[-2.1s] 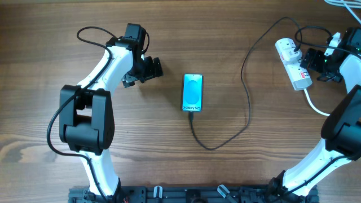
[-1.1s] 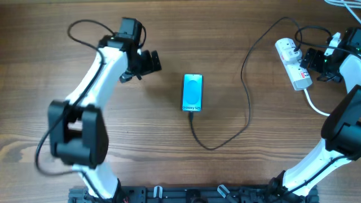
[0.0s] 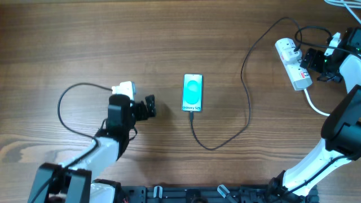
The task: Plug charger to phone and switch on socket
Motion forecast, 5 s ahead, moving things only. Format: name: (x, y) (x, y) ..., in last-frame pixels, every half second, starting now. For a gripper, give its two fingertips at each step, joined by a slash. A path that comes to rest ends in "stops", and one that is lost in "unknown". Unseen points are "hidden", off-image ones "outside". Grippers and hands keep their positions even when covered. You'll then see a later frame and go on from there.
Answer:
robot's left gripper: (129, 101)/(152, 98) (125, 120)/(149, 117) (122, 128)/(146, 125) (107, 111)/(135, 111) (103, 108)/(132, 108) stops
robot's right gripper: (302, 62)/(327, 72) (302, 62)/(327, 72) (302, 62)/(327, 72) (302, 62)/(327, 72) (302, 62)/(327, 72) (302, 62)/(327, 72) (302, 62)/(327, 72) (317, 45)/(345, 55) (339, 27)/outside (306, 41)/(342, 41) (246, 98)/(272, 91)

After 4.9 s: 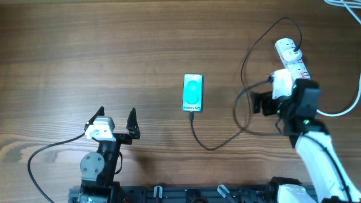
robot's right gripper: (252, 94)/(278, 88) (241, 107)/(266, 100) (240, 117)/(264, 111) (240, 119)/(265, 114) (241, 120)/(267, 114) (244, 116)/(270, 110) (249, 109)/(277, 103) (251, 108)/(281, 101) stops

